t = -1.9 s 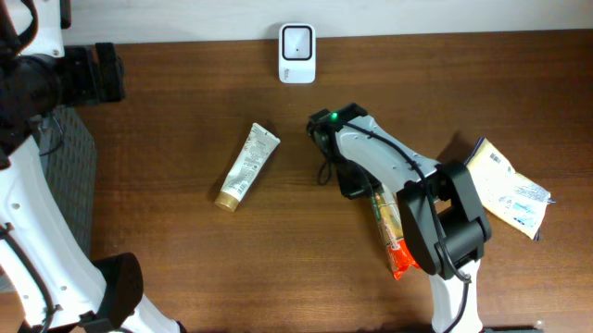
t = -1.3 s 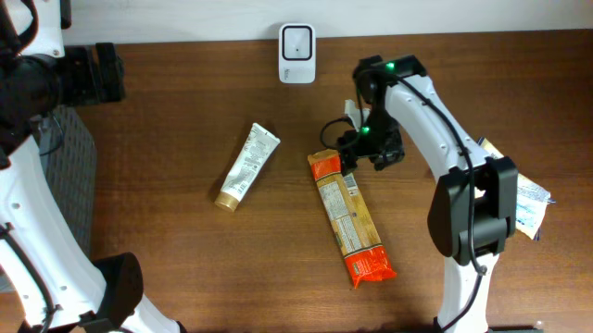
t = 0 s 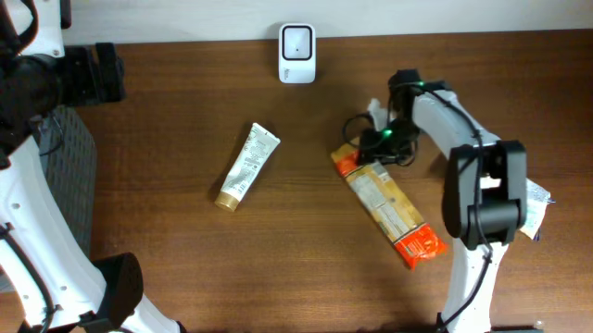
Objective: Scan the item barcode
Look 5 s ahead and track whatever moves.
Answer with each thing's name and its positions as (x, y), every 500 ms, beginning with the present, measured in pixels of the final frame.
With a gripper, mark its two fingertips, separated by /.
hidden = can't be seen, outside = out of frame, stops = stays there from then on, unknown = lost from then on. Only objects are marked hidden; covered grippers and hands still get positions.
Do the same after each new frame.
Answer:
orange spaghetti packet: (388, 205) (364, 212) (346, 210) (338, 196) (332, 186) (327, 182) (314, 176) (308, 173) (309, 152) (331, 79) (324, 113)
robot's right gripper: (356, 163)/(372, 163) (343, 175)/(358, 174) (363, 226)/(393, 233) (364, 208)/(382, 236) (324, 160)/(354, 164) (317, 172)/(349, 172) (317, 177)/(331, 182) (307, 175)/(308, 175) (309, 164)/(309, 164) (342, 80)/(342, 80) (326, 118)/(326, 118)

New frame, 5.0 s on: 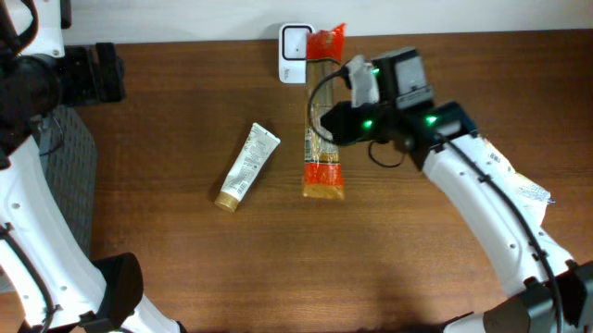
orange spaghetti packet: (324, 113) (306, 32) (270, 13) (267, 35) (256, 58) (343, 113) (452, 183) stops
white tube with gold cap: (247, 166) (247, 166) (247, 166) (247, 166) (247, 166) (247, 166) (247, 166) (247, 166) (247, 166) (254, 175) (266, 188)
pale yellow snack bag: (506, 189) (506, 189) (506, 189) (506, 189) (506, 189) (506, 189) (532, 197) (539, 199) stops
small teal and white pack: hidden hidden (467, 185) (467, 185) (467, 185) hidden (485, 187) stops
robot's right gripper: (326, 118)/(326, 118) (310, 32)/(310, 31) (275, 16)/(275, 15) (272, 42)/(272, 41) (263, 57)/(263, 57) (352, 118)/(353, 118) (417, 141)/(457, 153) (242, 159)/(273, 162) (224, 134)/(248, 118) (280, 180)/(297, 163) (279, 204)/(295, 185)

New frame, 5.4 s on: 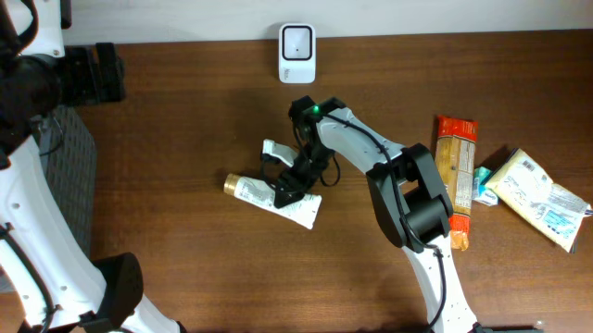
white tube with gold cap: (275, 199) (324, 131) (373, 63) (359, 43) (304, 42) (294, 80) (309, 125) (409, 186) (427, 188) stops
robot's right gripper: (278, 207)/(285, 197) (277, 164)/(278, 164) (374, 76)/(375, 76) (354, 57)/(354, 57) (317, 48)/(317, 48) (323, 55)/(323, 55) (320, 144)/(320, 144) (414, 196)/(419, 197) (390, 144)/(433, 151) (450, 142)/(520, 120) (439, 120)/(505, 101)

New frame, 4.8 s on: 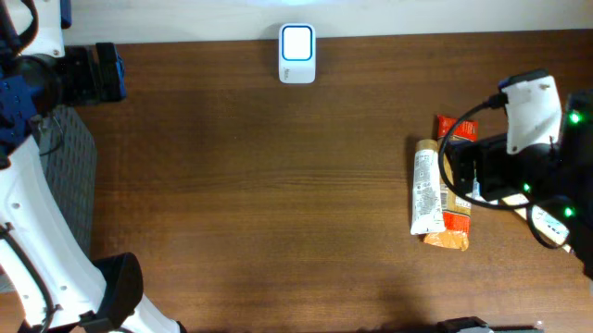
robot's left gripper: (54, 69)/(123, 64) (54, 70)/(123, 64) (54, 69)/(122, 64) (54, 69)/(123, 64) (54, 69)/(123, 64) (41, 72)/(114, 67) (79, 93)/(143, 91) (149, 196)/(197, 199) (148, 208)/(197, 211) stops
robot's right gripper: (444, 145)/(510, 125) (438, 162)/(502, 147) (418, 198)/(474, 186) (400, 209)/(448, 195) stops

